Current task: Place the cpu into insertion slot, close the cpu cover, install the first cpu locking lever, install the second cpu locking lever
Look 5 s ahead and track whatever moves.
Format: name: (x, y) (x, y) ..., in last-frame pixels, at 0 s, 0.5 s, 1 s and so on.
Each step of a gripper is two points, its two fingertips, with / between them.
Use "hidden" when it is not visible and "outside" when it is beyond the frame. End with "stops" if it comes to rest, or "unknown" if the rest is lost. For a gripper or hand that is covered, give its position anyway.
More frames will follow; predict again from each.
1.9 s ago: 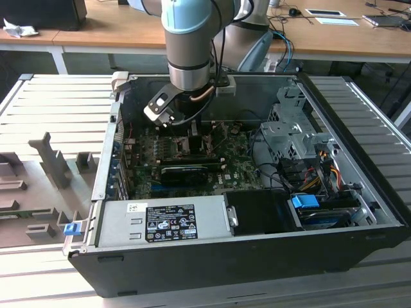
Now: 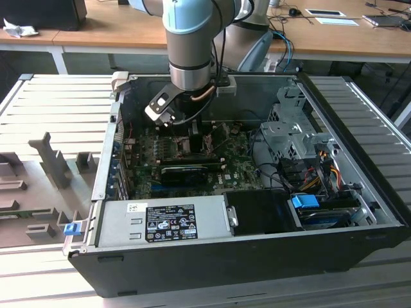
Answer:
gripper: (197, 160)/(195, 142) (197, 157)/(195, 141) (197, 154)/(195, 143) (196, 149)/(196, 147) (196, 148)/(196, 147) (196, 146)/(196, 146) (197, 145)/(197, 145) (197, 141)/(197, 141) (197, 138)/(197, 138) stops

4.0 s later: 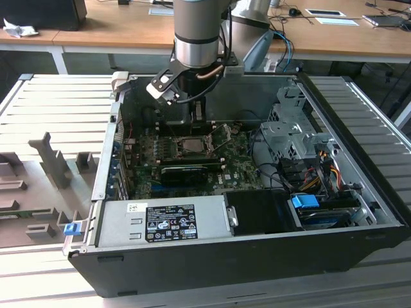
gripper: (197, 138)/(197, 138) (197, 137)/(197, 136) (197, 135)/(197, 135) (199, 134)/(199, 134) (208, 133)/(208, 133) (211, 132)/(211, 132) (215, 132)/(215, 132) (221, 132)/(221, 131) (225, 131)/(225, 131) (230, 131)/(230, 131) (234, 131)/(234, 131)

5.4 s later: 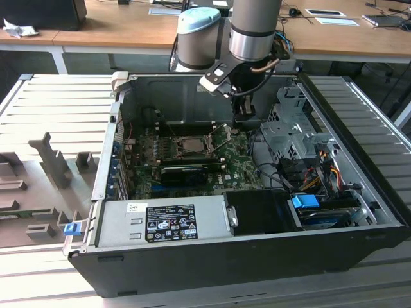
metal CPU cover frame: (220, 137) (220, 137) (219, 137) (219, 137) (218, 137) (217, 136) (217, 136) (215, 135) (213, 135) (212, 135) (210, 135)
gripper: (240, 132)/(239, 132) (240, 135)/(240, 134) (240, 137)/(240, 137) (237, 138)/(237, 137) (237, 137)/(237, 137) (235, 137)/(235, 137) (233, 137)/(233, 137) (230, 137)/(230, 137) (227, 138)/(227, 137) (224, 138)/(224, 138) (220, 138)/(220, 138)

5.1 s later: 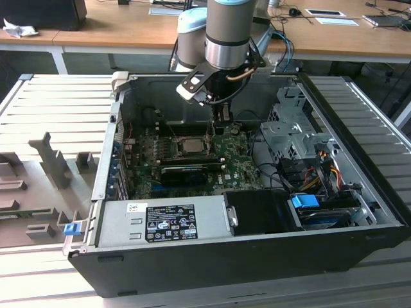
metal CPU cover frame: (209, 135) (201, 140) (193, 146) stops
gripper: (219, 138)/(219, 138) (211, 138)/(211, 138) (206, 142)/(206, 141) (203, 144)/(203, 144) (197, 144)/(197, 144) (195, 145)/(195, 144) (193, 145)/(193, 145) (192, 144)/(192, 144) stops

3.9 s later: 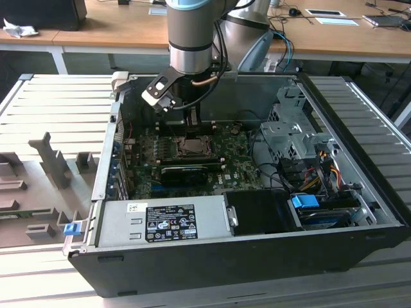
gripper: (192, 142)/(192, 142) (192, 142)/(192, 142) (192, 141)/(192, 141) (192, 139)/(192, 139) (192, 136)/(192, 136) (193, 131)/(192, 131) stops

